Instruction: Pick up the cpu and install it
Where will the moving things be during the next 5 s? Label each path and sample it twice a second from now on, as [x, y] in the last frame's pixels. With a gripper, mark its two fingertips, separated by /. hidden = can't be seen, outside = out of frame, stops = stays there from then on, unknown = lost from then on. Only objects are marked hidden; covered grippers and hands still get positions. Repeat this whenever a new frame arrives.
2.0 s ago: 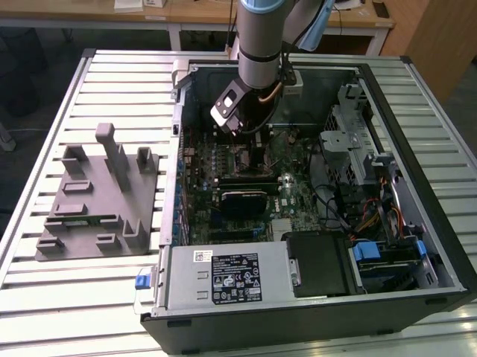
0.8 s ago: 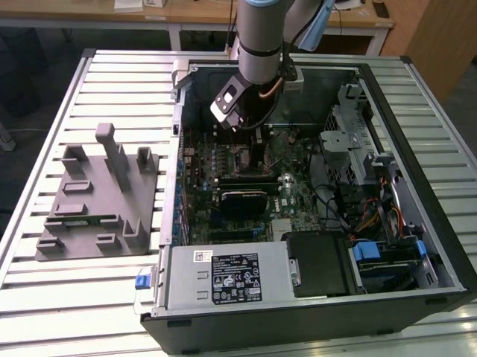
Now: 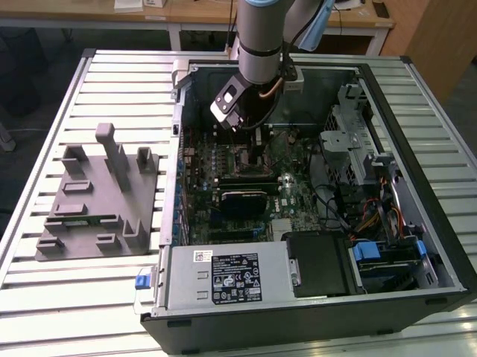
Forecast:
gripper: [244, 182]/[243, 172] [244, 178]/[243, 176] [244, 177]/[244, 177] [244, 179]/[244, 178] [243, 179]/[243, 179] [243, 179]/[243, 179] [244, 178]/[244, 178] [244, 174]/[244, 174] [244, 169]/[244, 169] [245, 164]/[245, 163] [245, 160]/[245, 160]

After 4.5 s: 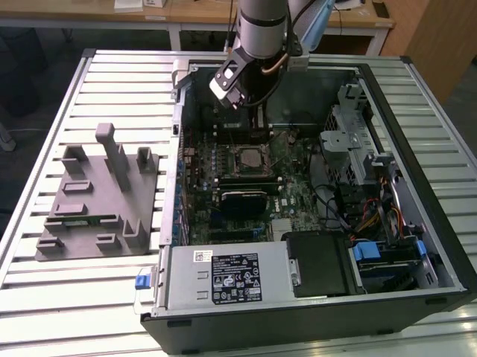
gripper: [245, 164]/[245, 163] [245, 160]/[245, 160] [245, 160]/[245, 159] [245, 160]/[245, 159] [245, 160]/[245, 159] [248, 159]/[248, 159] [256, 159]/[256, 159] [265, 159]/[265, 159] [271, 159]/[271, 159] [277, 159]/[277, 158] [282, 158]/[282, 158]

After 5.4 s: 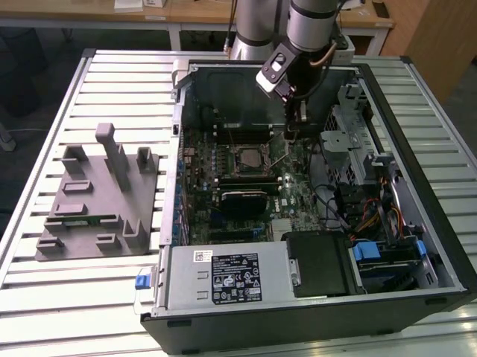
metal CPU socket cover frame: [278, 148] [278, 148] [278, 148] [278, 148] [278, 148] [278, 148] [277, 147] [272, 146] [269, 145] [267, 145] [265, 145]
gripper: [286, 158]/[286, 158] [291, 158]/[291, 158] [296, 158]/[296, 158] [296, 161]/[296, 161] [296, 164]/[296, 163] [295, 164]/[295, 163] [289, 164]/[289, 164] [283, 164]/[282, 164] [276, 164]/[276, 164] [271, 164]/[271, 164] [269, 164]/[269, 164]

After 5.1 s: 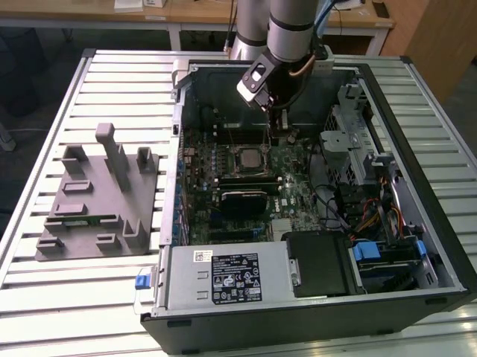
metal CPU socket cover frame: [265, 145] [256, 152] [251, 157] stops
gripper: [268, 164]/[268, 164] [265, 165]/[265, 164] [265, 165]/[265, 165] [265, 165]/[265, 165] [261, 165]/[261, 165] [256, 166]/[256, 166] [254, 168]/[254, 168] [251, 169]/[251, 169] [247, 170]/[247, 170] stops

